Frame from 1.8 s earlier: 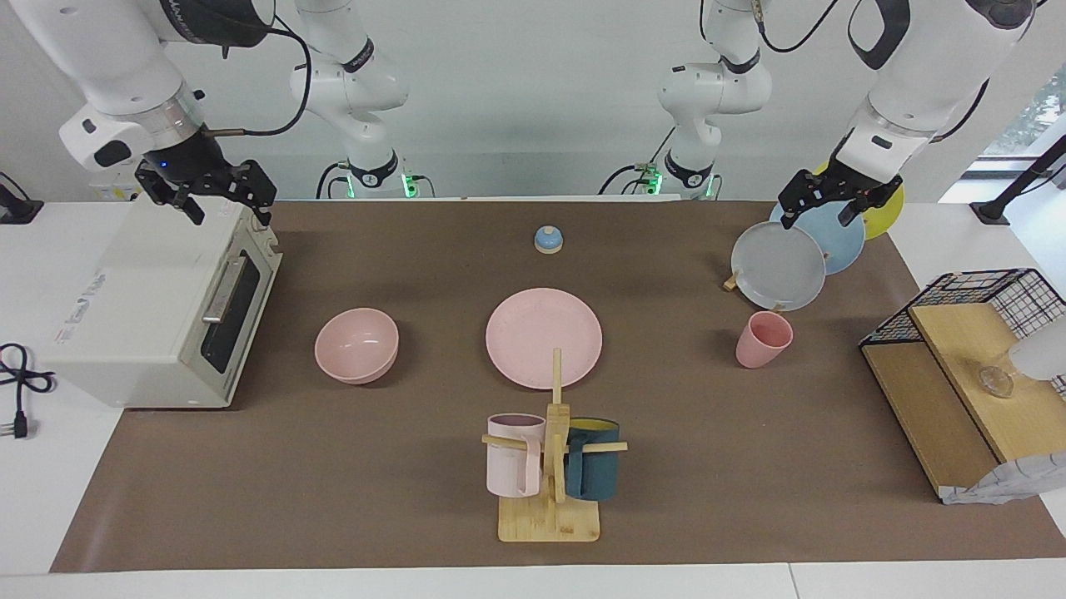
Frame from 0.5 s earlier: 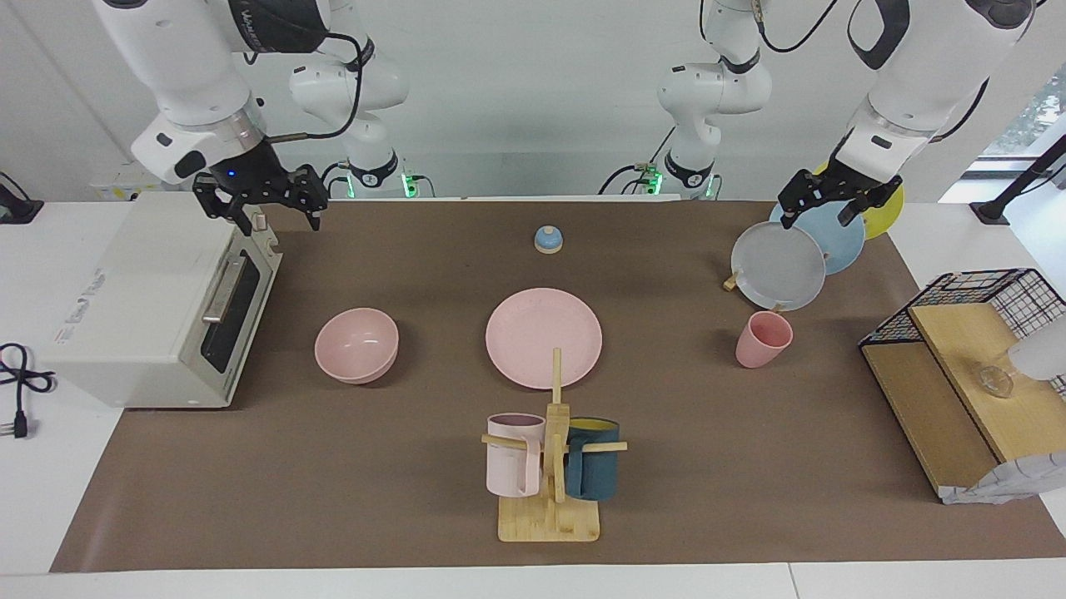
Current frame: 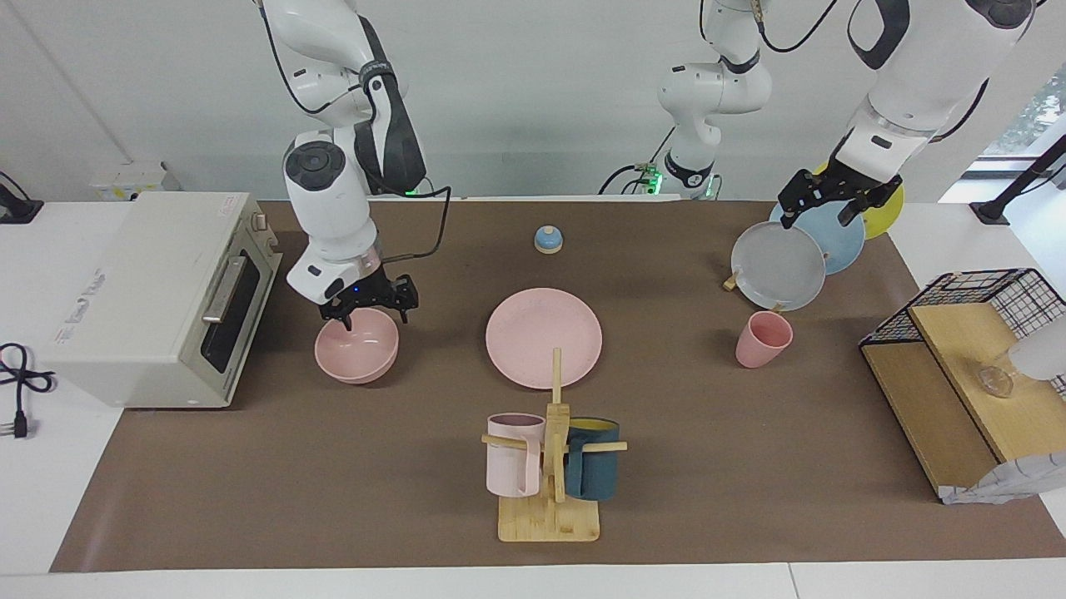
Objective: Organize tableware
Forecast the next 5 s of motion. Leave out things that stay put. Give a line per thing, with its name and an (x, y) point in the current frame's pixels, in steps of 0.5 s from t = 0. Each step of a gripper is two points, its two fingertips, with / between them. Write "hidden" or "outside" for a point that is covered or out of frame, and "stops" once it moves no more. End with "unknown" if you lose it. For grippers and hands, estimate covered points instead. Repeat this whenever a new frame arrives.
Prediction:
pink bowl: (356, 344) (356, 344) (356, 344) (356, 344) (355, 344) (387, 334) (468, 322) (528, 313) (539, 319) stops
robot's left gripper: (789, 224)/(843, 221) (789, 224)/(843, 221) (789, 224)/(843, 221) (789, 224)/(843, 221) (789, 224)/(843, 221) (791, 226)/(845, 223) (785, 267)/(838, 263) (752, 345)/(799, 341) (743, 343)/(788, 338) (730, 339)/(773, 335) (739, 336)/(755, 335)
robot's right gripper: (350, 326)/(402, 319) (370, 335)/(417, 327) (378, 342)/(413, 337) (383, 344)/(409, 340) (393, 345)/(397, 344) (417, 332)/(420, 331) (524, 321)/(526, 321) (569, 315)/(571, 315) (572, 323)/(574, 323) stops

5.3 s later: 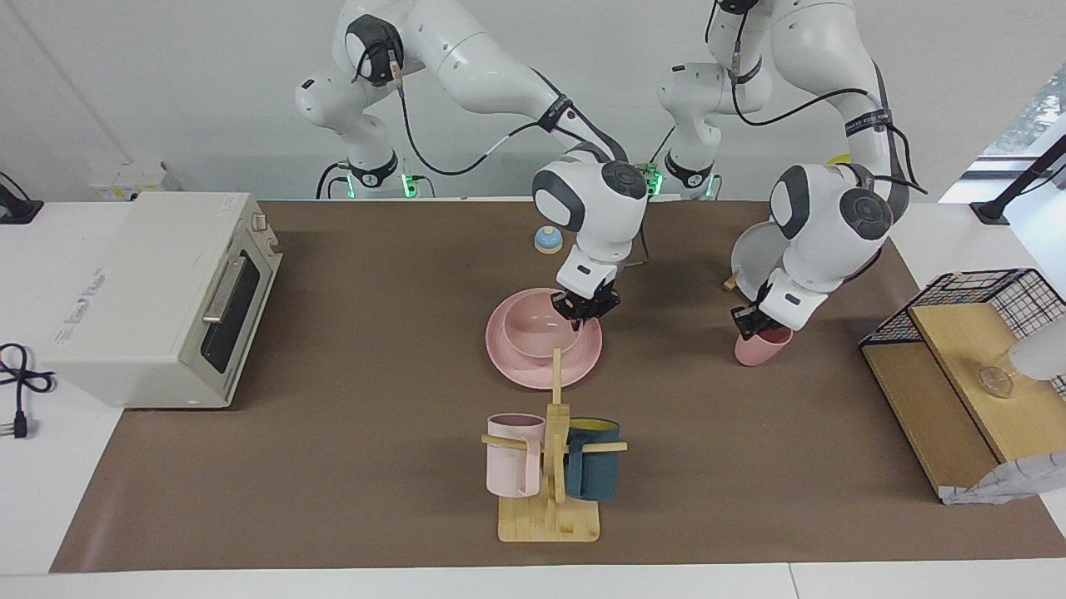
pink cup without handle: (763, 338) (775, 328) (782, 304) (740, 288) (631, 275) (558, 286) (541, 295) (538, 320) stops
robot's left gripper: (747, 335)/(749, 335) (763, 318)/(765, 318) (768, 297)/(771, 297) (703, 278)/(705, 278) (607, 266)/(610, 265) (533, 286)/(536, 285) (515, 302)/(518, 301) (518, 316)/(520, 315) (520, 326)/(522, 325) (517, 335)/(545, 325) (544, 322)/(590, 306)
robot's right gripper: (575, 329)/(577, 329) (567, 332)/(585, 330) (547, 329)/(569, 328) (506, 311)/(534, 310) (317, 292)/(377, 292) (249, 252)/(309, 251) (243, 255)/(300, 255) (232, 250)/(290, 251) (231, 251)/(289, 252) (211, 238)/(269, 241) (202, 224)/(262, 227)

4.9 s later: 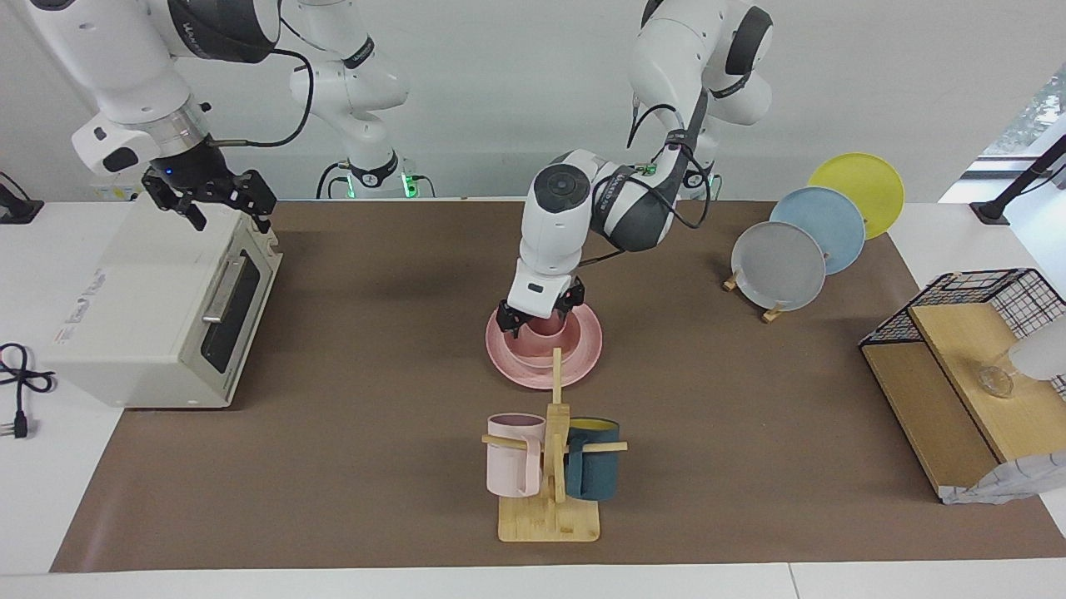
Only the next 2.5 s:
robot's left gripper: (523, 331)/(567, 315) (674, 283)/(723, 268) (809, 245)/(858, 238) (802, 240)/(854, 232) (793, 208)/(846, 202) (793, 208)/(847, 204)

